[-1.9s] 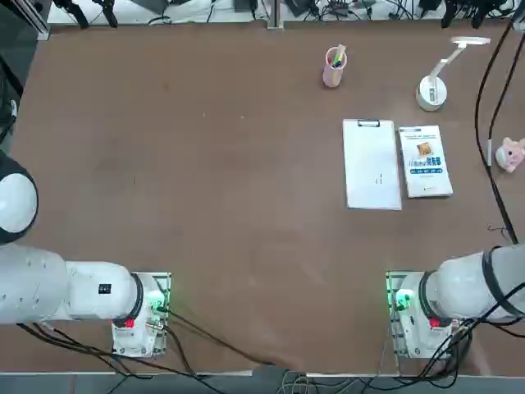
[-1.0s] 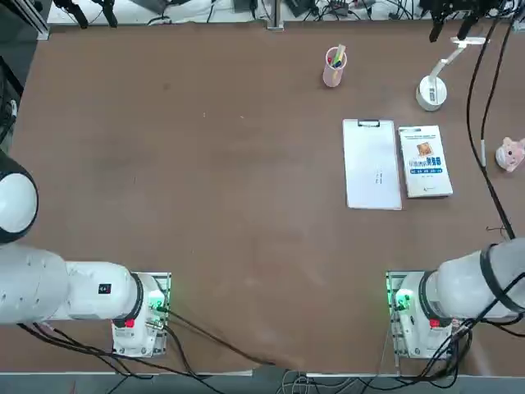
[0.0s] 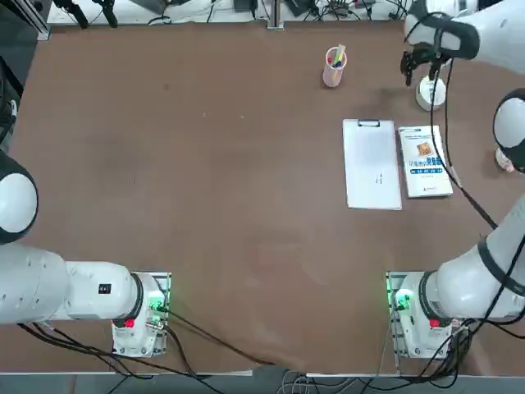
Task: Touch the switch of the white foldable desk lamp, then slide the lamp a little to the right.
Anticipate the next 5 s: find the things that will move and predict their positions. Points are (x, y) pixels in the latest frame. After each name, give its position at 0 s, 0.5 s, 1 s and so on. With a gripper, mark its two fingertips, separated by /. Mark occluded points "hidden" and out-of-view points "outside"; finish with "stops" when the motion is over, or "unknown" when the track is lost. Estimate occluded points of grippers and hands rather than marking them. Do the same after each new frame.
right gripper: (409, 85)/(431, 80) (403, 94)/(425, 87) (403, 99)/(426, 93) (403, 100)/(426, 94) (403, 101)/(426, 95) (404, 102)/(427, 96) (404, 103)/(427, 96) (404, 101)/(427, 94) (403, 100)/(426, 94) (405, 90)/(428, 84) (407, 82)/(430, 77)

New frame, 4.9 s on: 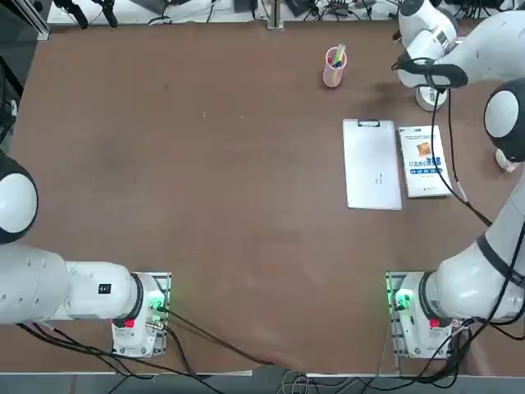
white foldable desk lamp: (443, 76) (443, 76) (443, 76) (443, 76) (443, 76) (443, 76) (443, 76) (443, 76) (445, 77) (445, 77) (456, 83)
right gripper: (406, 82)/(429, 76) (408, 80)/(432, 77) (410, 78)/(434, 78) (413, 76)/(437, 79) (418, 72)/(441, 80) (423, 67)/(445, 80) (429, 65)/(448, 79) (434, 67)/(446, 76) (439, 69)/(445, 74) (440, 69)/(445, 74) (453, 75)/(459, 80)

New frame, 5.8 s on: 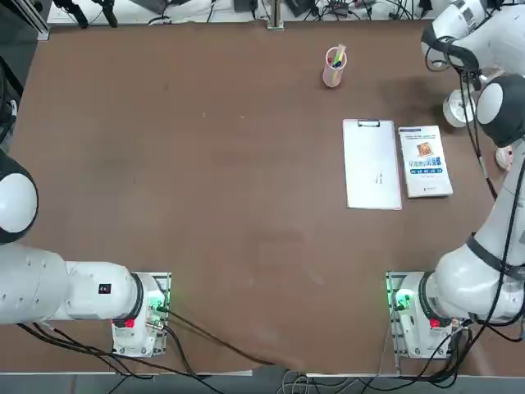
right gripper: (473, 84)/(479, 89) (480, 85)/(486, 90) (480, 88)/(486, 93) (477, 91)/(482, 96) (471, 91)/(484, 99) (462, 89)/(484, 97) (451, 73)/(477, 80) (441, 52)/(469, 55) (443, 44)/(473, 44) (448, 41)/(480, 38) (454, 37)/(487, 33)

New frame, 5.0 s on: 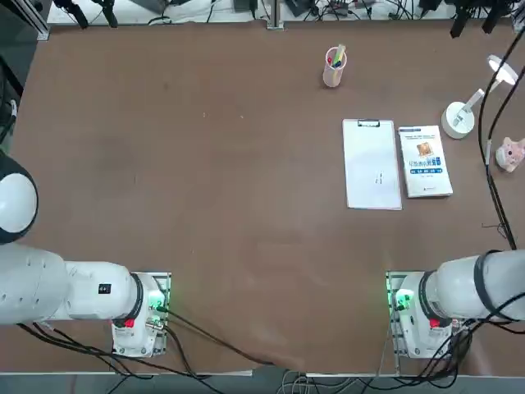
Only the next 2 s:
right gripper: (454, 37)/(487, 33) (452, 26)/(486, 24) (450, 15)/(485, 14) (448, 11)/(481, 12) (444, 16)/(476, 17)

